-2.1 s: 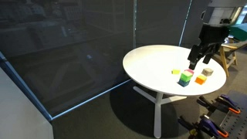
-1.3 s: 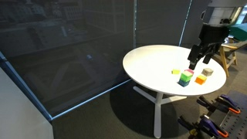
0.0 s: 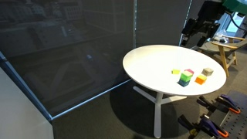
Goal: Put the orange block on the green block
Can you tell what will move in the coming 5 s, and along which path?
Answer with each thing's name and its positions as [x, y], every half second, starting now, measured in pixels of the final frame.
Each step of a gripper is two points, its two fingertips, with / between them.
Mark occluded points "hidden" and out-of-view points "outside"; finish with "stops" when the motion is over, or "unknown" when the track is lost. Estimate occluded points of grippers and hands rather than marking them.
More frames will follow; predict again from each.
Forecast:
gripper: [198, 47]/[184, 46] [197, 42]/[182, 39] [197, 39]/[182, 36] [198, 40]/[183, 38] [201, 47]/[186, 45] [202, 51]/[187, 49] [202, 52]/[187, 49] [202, 51]/[187, 48] [202, 50]/[188, 48] [205, 52]/[191, 50] [210, 54]/[196, 53]

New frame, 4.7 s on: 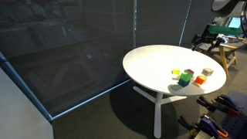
gripper: [207, 53]/[193, 51] [211, 56]/[197, 54] [207, 60]/[195, 59] [207, 62]/[194, 62] [206, 62]/[194, 62] [207, 62]/[195, 62] [211, 62]/[199, 63] [214, 64]/[203, 66] [214, 67]/[204, 69] [214, 70]/[204, 73] [211, 73]/[202, 76]

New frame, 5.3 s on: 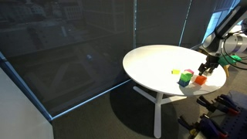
gripper: [209, 73]/[200, 76] [207, 74]/[198, 76] [208, 73]/[200, 76] [207, 74]/[199, 76] [207, 74]/[199, 76] [207, 74]/[199, 77] [206, 75]/[198, 78] [206, 76]/[198, 79] [205, 77]/[198, 80] [204, 79]/[199, 81] [203, 79]/[199, 81]

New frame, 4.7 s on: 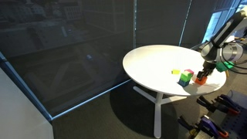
orange block: [201, 80] [202, 78] [205, 75] [207, 71] [209, 67] [210, 64] [210, 64] [210, 64] [208, 64] [206, 63] [204, 62]
gripper: [203, 80]/[199, 81] [204, 78]/[200, 80] [206, 75]/[202, 76] [208, 72]/[204, 73] [210, 66]/[206, 67] [211, 65]/[207, 66] [211, 65]/[207, 66] [211, 65]/[207, 66] [210, 65]/[206, 66] [208, 63]/[204, 64] [205, 63]/[201, 64]

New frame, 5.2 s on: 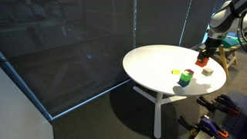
orange block: [202, 62] [199, 63] [197, 65] [196, 65] [196, 66] [194, 66] [192, 66] [191, 68] [191, 69] stops
gripper: [203, 63]/[200, 64] [201, 63]/[197, 65] [199, 65]/[196, 67] [197, 65]/[194, 67] [197, 67]/[194, 68] [196, 66]/[192, 68] [194, 66]/[190, 68] [193, 68]/[189, 70] [193, 69]/[189, 71] stops

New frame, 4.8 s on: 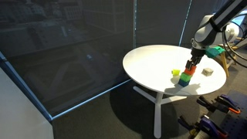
gripper: [192, 70]/[188, 72] [193, 69]/[188, 72] [194, 67]/[187, 71] [195, 64]/[188, 67] [199, 60]/[192, 63] [205, 57]/[196, 60] [206, 56]/[196, 58] [204, 54]/[194, 57] [203, 51]/[194, 55] [205, 50]/[196, 54] [206, 50]/[197, 54]

